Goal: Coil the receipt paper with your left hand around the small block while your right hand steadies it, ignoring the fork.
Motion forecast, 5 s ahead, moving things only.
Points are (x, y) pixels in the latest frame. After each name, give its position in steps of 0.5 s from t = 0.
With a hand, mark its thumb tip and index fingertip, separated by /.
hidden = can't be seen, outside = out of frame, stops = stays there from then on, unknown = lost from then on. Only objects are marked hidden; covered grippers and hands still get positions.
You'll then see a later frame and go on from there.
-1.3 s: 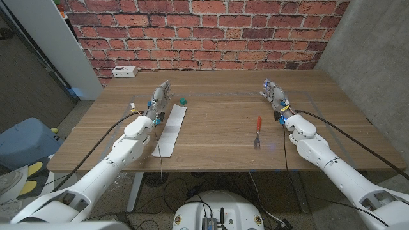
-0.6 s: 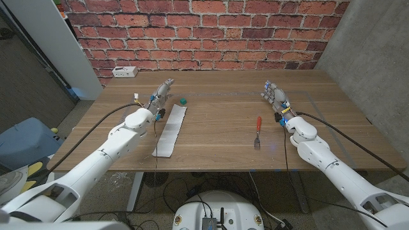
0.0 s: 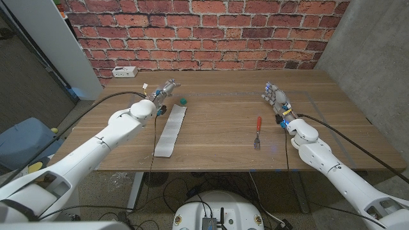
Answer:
left robot hand: (173, 95)/(180, 84) (174, 95)/(180, 86) (176, 96)/(180, 88) (177, 97)/(180, 90) (179, 99)/(181, 92) (181, 99)/(182, 93) (182, 101)/(182, 95) (183, 102)/(181, 96) stops
right robot hand: (262, 96)/(268, 83) (262, 97)/(268, 85) (263, 99)/(269, 86) (263, 100)/(270, 88) (264, 101)/(271, 89) (266, 103)/(273, 91) (267, 105)/(275, 93) stops

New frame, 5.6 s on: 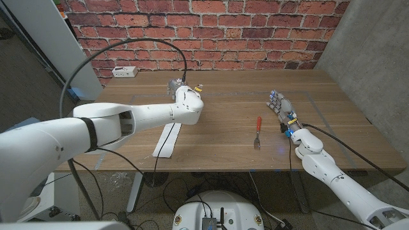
small green block: hidden hidden hidden hidden (181, 122) (178, 125) (171, 128) (169, 129) (170, 130) stops
left robot hand: (183, 104)/(181, 98) (183, 105)/(182, 99) (182, 109)/(183, 102) (181, 115)/(183, 108) (181, 121)/(183, 114) (177, 126)/(180, 120) (170, 129)/(174, 123) (168, 131)/(171, 124) (169, 132)/(173, 126) (170, 131)/(173, 125) (171, 129)/(175, 123)
right robot hand: (267, 103)/(273, 91) (264, 104)/(270, 93) (261, 108)/(266, 96) (258, 110)/(263, 99) (255, 112)/(259, 101) (252, 112)/(256, 100) stops

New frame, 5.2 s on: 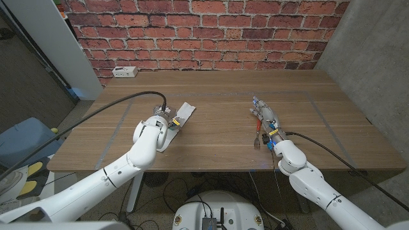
left robot hand: (172, 128)/(176, 123) (179, 123)/(177, 115) (182, 114)/(178, 106) (179, 106)/(176, 99) (175, 100)/(173, 93) (173, 97)/(171, 90) (176, 96)/(173, 90) (178, 96)/(174, 91) (179, 96)/(174, 93) (182, 95)/(173, 96) (185, 96)/(177, 97)
right robot hand: (250, 110)/(254, 98) (246, 110)/(247, 98) (239, 110)/(235, 101) (227, 113)/(224, 106) (214, 118)/(215, 109) (205, 123)/(205, 113) (197, 129)/(195, 118) (188, 136)/(186, 126) (182, 142)/(177, 132) (175, 146)/(170, 136) (172, 148)/(165, 138)

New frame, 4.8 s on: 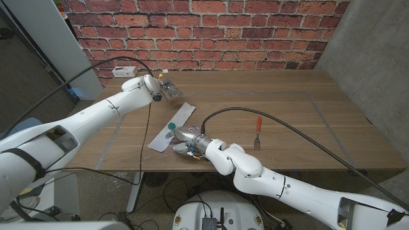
left robot hand: (183, 96)/(174, 96) (188, 95)/(180, 98) (192, 96)/(183, 100) (193, 98)/(186, 102) (191, 100)/(183, 104) (186, 101)/(180, 106) (185, 102)/(179, 106) (188, 103)/(183, 106) (192, 104)/(186, 107) stops

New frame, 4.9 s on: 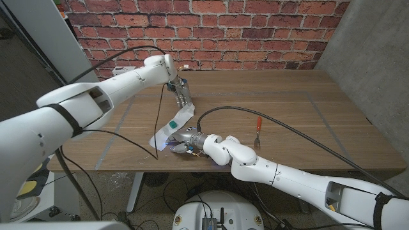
white receipt paper strip: (173, 126) (174, 125) (175, 124) (177, 122) (178, 120) (180, 120) (181, 120) (184, 122) stops
left robot hand: (191, 105)/(187, 108) (193, 103)/(193, 104) (193, 104)/(196, 103) (190, 108)/(196, 105) (184, 112)/(189, 105) (179, 114)/(181, 106) (175, 116)/(176, 109) (174, 116)/(174, 111) (175, 115)/(176, 110) (178, 114)/(181, 109) (186, 114)/(190, 109)
right robot hand: (170, 149)/(166, 142) (171, 148)/(167, 142) (172, 146)/(168, 140) (174, 142)/(171, 135) (174, 139)/(172, 132) (174, 137)/(172, 130) (176, 136)/(174, 128) (180, 133)/(180, 122) (182, 126)/(183, 115) (183, 119)/(184, 109) (190, 114)/(189, 102)

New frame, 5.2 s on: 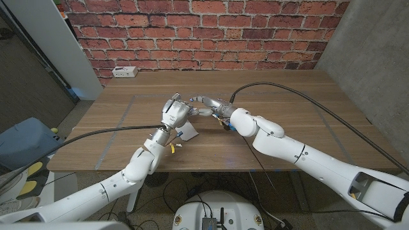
white receipt paper strip: (184, 125) (186, 126) (187, 128) (187, 131) (187, 132) (188, 133) (188, 134) (189, 135) (189, 137) stops
left robot hand: (190, 114)/(194, 109) (193, 116)/(197, 111) (193, 116)/(197, 111) (193, 117)/(196, 110) (192, 118)/(194, 107) (191, 118)/(191, 104) (190, 120)/(189, 103) (188, 123)/(186, 104) (183, 120)/(180, 103) (171, 116)/(173, 111) (170, 118)/(169, 111)
right robot hand: (193, 112)/(190, 100) (194, 119)/(193, 104) (194, 122)/(193, 107) (193, 120)/(190, 106) (191, 120)/(188, 106) (189, 120)/(187, 106) (189, 123)/(186, 109) (190, 129)/(184, 116) (189, 133)/(184, 121) (189, 137)/(183, 123) (190, 139)/(183, 125)

